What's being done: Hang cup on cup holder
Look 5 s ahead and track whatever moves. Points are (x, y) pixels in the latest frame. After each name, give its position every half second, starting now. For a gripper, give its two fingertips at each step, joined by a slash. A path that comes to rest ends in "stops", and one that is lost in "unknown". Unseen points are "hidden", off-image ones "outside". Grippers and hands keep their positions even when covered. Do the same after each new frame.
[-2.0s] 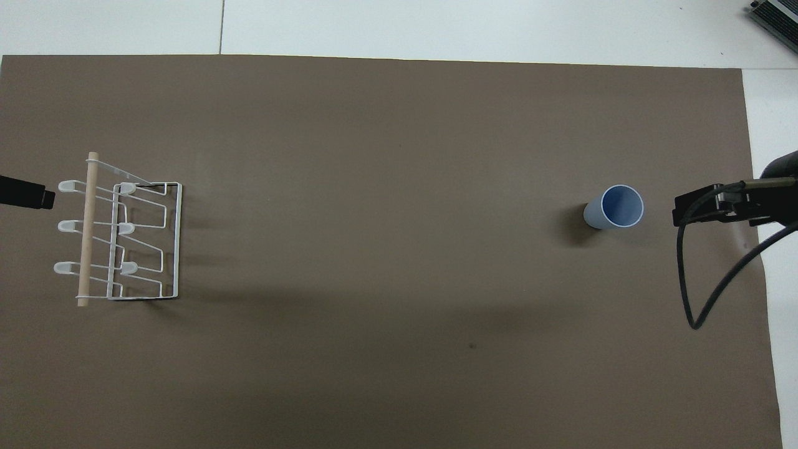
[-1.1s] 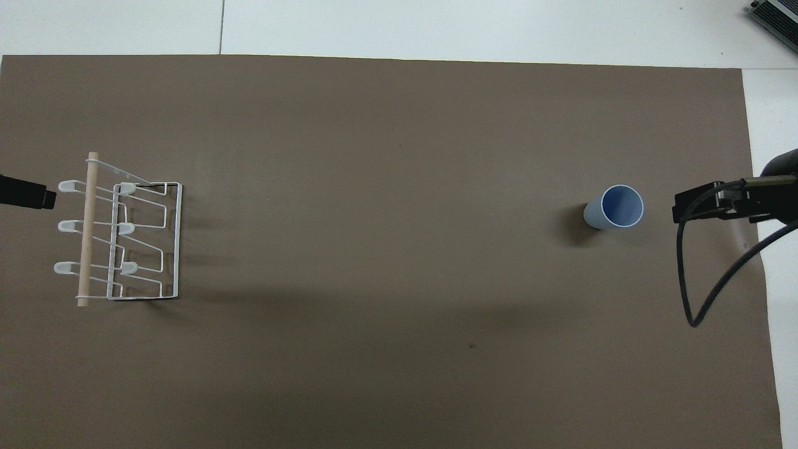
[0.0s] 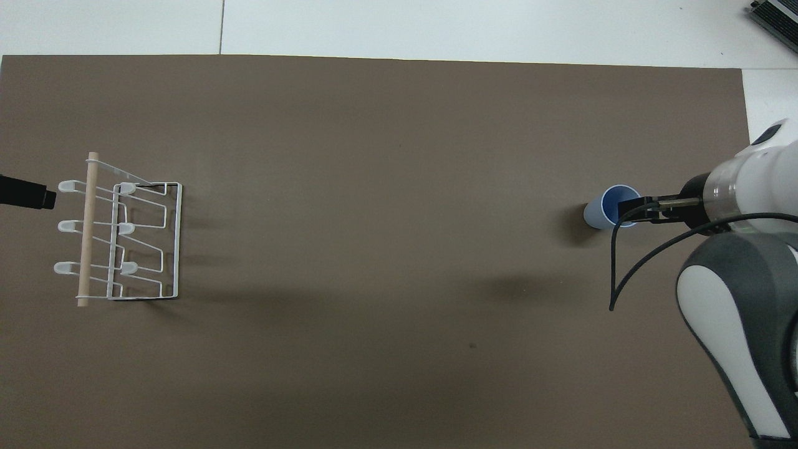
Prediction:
blue plastic cup: (614, 207) (614, 207) (614, 207) (614, 207) (614, 207) (614, 207) (614, 207) (615, 210) (615, 211) (615, 211) (657, 210)
robot's right gripper: (682, 215)/(623, 216) (654, 211)/(600, 214) (632, 205)/(583, 210) (617, 202)/(572, 209) (612, 209)/(567, 216) (606, 210)/(570, 216) (600, 213)/(584, 217) (596, 217)/(593, 218) (596, 219)/(594, 219) (613, 216)/(611, 217) (647, 217)/(644, 218)

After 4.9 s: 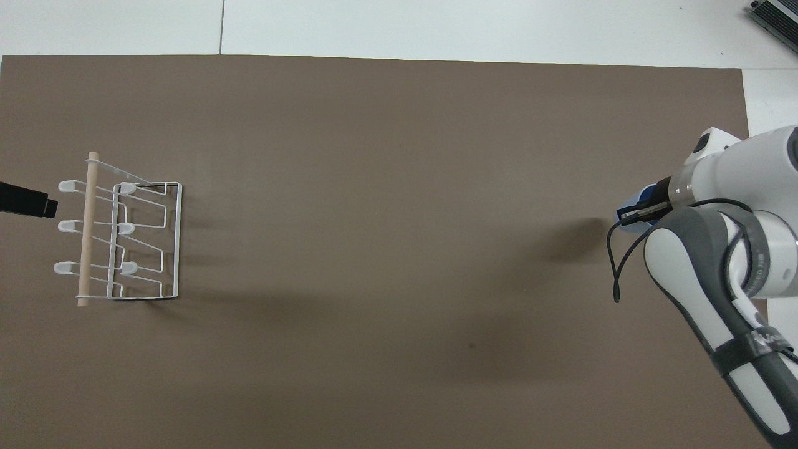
blue plastic cup: (645, 210) (687, 212) (719, 221) (722, 209) (673, 209) (609, 225) (539, 248) (486, 259) (428, 267) (366, 264) (339, 259)
robot's left gripper: (47, 208)/outside (45, 208)/outside (35, 208)/outside (41, 208)/outside (76, 213)/(13, 190) (102, 217)/(62, 167) (161, 219)/(139, 154) (193, 226)/(182, 156) (219, 234)/(213, 167) (235, 240)/(233, 173) (266, 251)/(267, 181)
robot's right gripper: (639, 216)/(636, 217) (667, 221)/(664, 222) (698, 231)/(695, 232) (699, 218)/(696, 219) (654, 217)/(651, 218) (580, 228)/(577, 228) (523, 245)/(520, 244) (456, 244)/(453, 242) (409, 246)/(407, 243) (344, 242)/(342, 240) (324, 230)/(322, 226)

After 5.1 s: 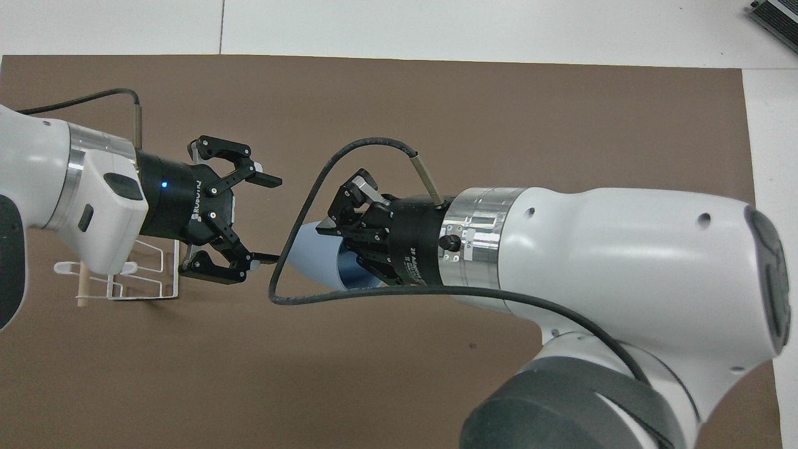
blue plastic cup: (335, 257) (328, 252) (322, 249) (323, 249) (324, 249) (324, 249) (308, 244) (271, 237) (168, 210) (106, 201) (77, 195)
robot's left gripper: (272, 254)/(273, 184) (290, 276)/(294, 200) (300, 287)/(305, 211) (324, 289)/(325, 214) (325, 281)/(325, 217) (324, 281)/(323, 218) (295, 272)/(295, 212) (217, 250)/(221, 193) (145, 232)/(150, 176) (85, 228)/(80, 170) (51, 226)/(41, 169)
robot's right gripper: (324, 229)/(322, 226) (312, 222)/(311, 218) (312, 221)/(311, 218) (312, 222)/(310, 219) (310, 224)/(309, 221) (315, 224)/(308, 206) (320, 227)/(309, 197) (333, 215)/(322, 187) (379, 185)/(363, 164) (451, 178)/(431, 171) (526, 185)/(506, 190)

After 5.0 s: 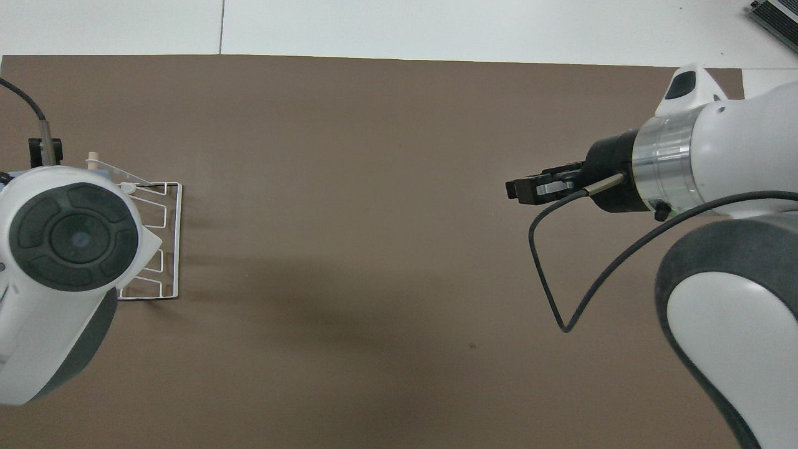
blue plastic cup: (77, 195) (56, 177) (62, 171) (76, 164) (81, 166) hidden hidden (152, 196) stops
robot's left gripper: (51, 226)/(41, 169) (64, 202)/(57, 151) (70, 189)/(68, 139) (68, 189)/(71, 142) (72, 190)/(77, 144) (73, 195)/(77, 139) (81, 208)/(68, 151) (105, 244)/(59, 195) (131, 248)/(67, 223) (134, 237)/(70, 233) (130, 236)/(64, 235)
robot's right gripper: (526, 185)/(506, 190) (561, 194)/(541, 201) (627, 197)/(606, 203) (675, 201)/(653, 205) (731, 200)/(709, 204) (756, 202)/(731, 207) (748, 206)/(720, 205) (778, 208)/(722, 204) (784, 207)/(720, 204) stops

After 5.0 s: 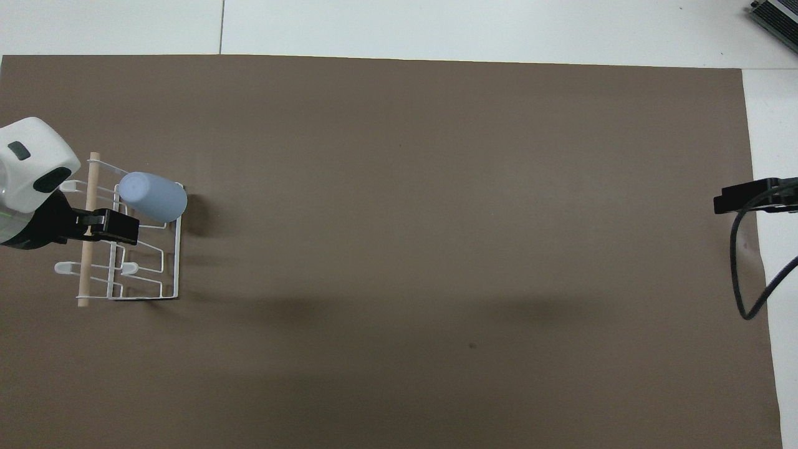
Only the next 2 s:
robot's left gripper: (130, 236)/(64, 235) (105, 227)/(38, 230) (84, 220)/(14, 225) (78, 214)/(7, 219) (80, 215)/(9, 219)
robot's right gripper: (786, 206)/(717, 207) outside/(730, 209) (796, 213)/(724, 215) (766, 243)/(698, 246) (782, 245)/(712, 247)

